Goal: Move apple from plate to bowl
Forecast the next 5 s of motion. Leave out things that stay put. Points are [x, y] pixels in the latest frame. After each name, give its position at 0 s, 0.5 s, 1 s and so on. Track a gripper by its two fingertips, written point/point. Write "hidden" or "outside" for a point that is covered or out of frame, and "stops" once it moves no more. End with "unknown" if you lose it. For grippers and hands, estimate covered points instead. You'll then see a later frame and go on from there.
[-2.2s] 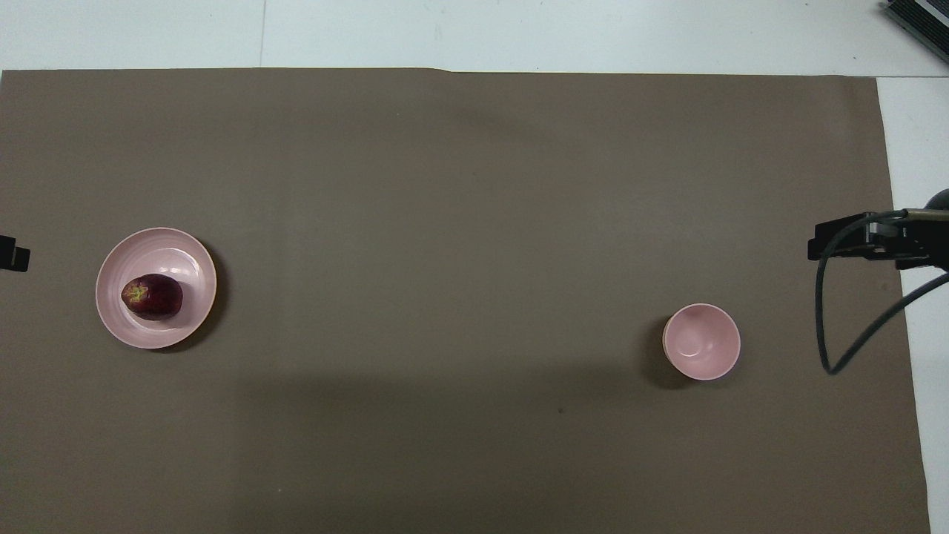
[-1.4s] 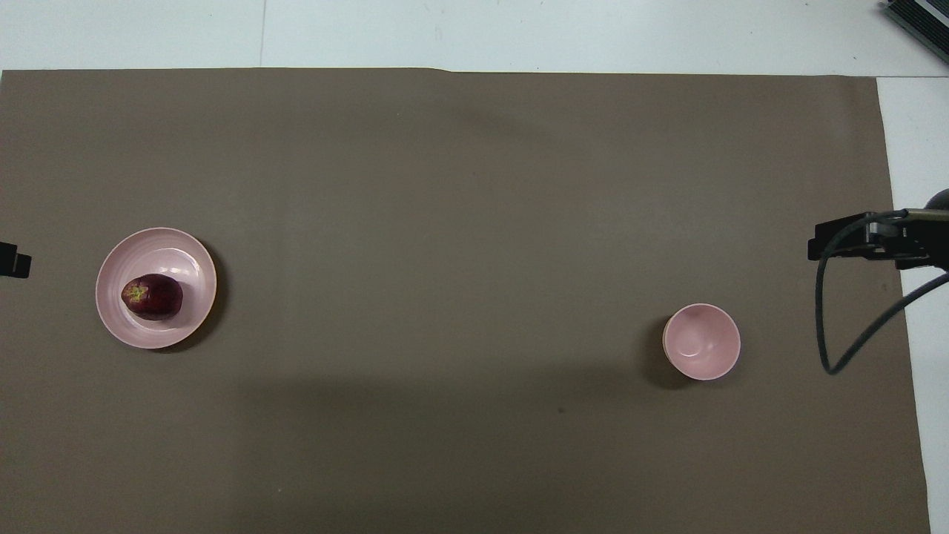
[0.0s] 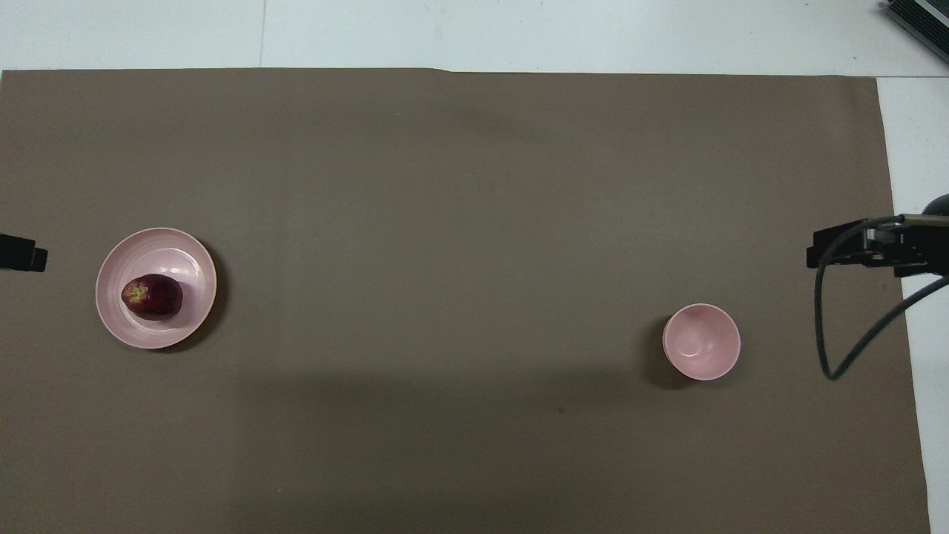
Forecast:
dark red apple: [153, 297] [153, 297] [153, 297] [153, 297] [155, 295] [155, 282] [195, 258] [277, 253] [367, 259] [390, 257] [415, 258]
robot's left gripper: [35, 256]/outside [91, 250]/[13, 243] [130, 254]/[63, 249] [167, 274]/[109, 270] [177, 285]/[126, 282] [166, 271]/[130, 269] [190, 239]/[157, 242] [290, 237]/[261, 243] [378, 236]/[348, 247] [403, 231]/[373, 245] [422, 238]/[391, 252]
robot's right gripper: [895, 266]/[812, 258] [860, 276]/[782, 264] [776, 288]/[707, 262] [681, 289]/[624, 250] [592, 283]/[547, 234] [529, 282]/[491, 228] [476, 288]/[445, 230] [448, 286]/[423, 225] [431, 291]/[410, 228] stops

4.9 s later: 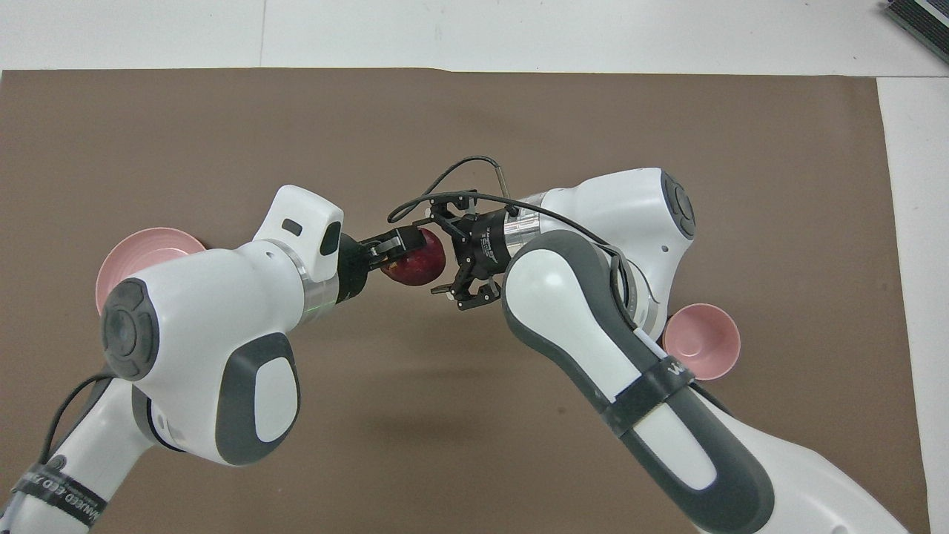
dark red apple: [414, 257] [420, 261] [420, 262] [418, 254] [432, 254] [491, 256] [559, 244] [616, 233] [678, 230] [730, 247] [732, 293]
robot's left gripper: [417, 235]/[387, 250] [421, 237]/[390, 252] [430, 236]/[381, 257] [368, 220]/[312, 238] [259, 224]/[199, 228] [166, 217]/[92, 209] [106, 222]/[23, 213] [102, 223]/[18, 214] [99, 222]/[14, 213] [64, 232]/outside [79, 245]/outside
robot's right gripper: [434, 288]/[417, 227] [422, 286]/[409, 238] [420, 282]/[408, 237] [422, 278]/[410, 234] [454, 276]/[436, 234] [504, 267]/[476, 232] [575, 241]/[538, 216] [632, 219]/[590, 208] [692, 208]/[647, 206] [745, 224]/[699, 225] [745, 273]/[702, 274]

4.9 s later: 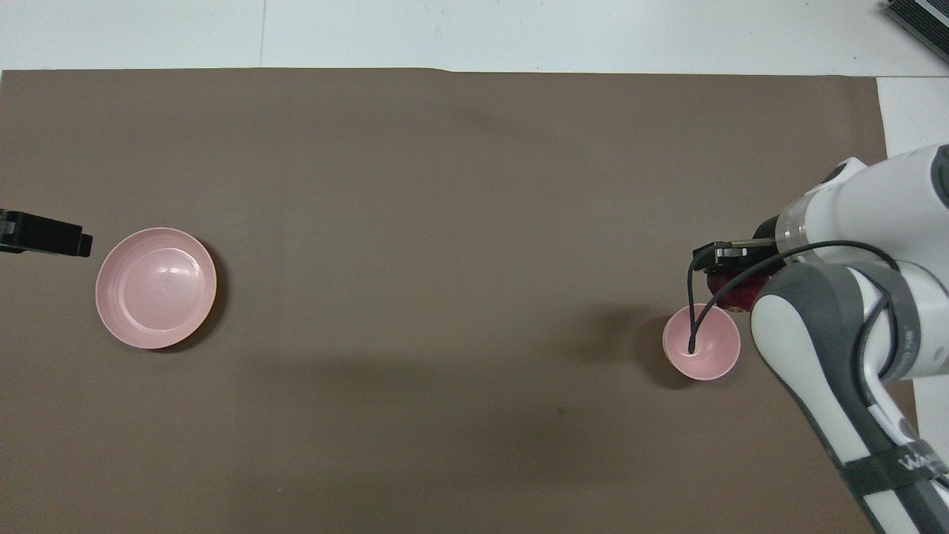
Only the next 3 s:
dark red apple: [735, 286] [717, 325] [700, 342] [698, 340] stops
robot's right gripper: [749, 263]/[705, 264] [721, 312]/[682, 313] [716, 323]/[672, 324] [748, 296]/[690, 297] [799, 264]/[731, 262] [835, 252]/[758, 247] [892, 240]/[809, 230]

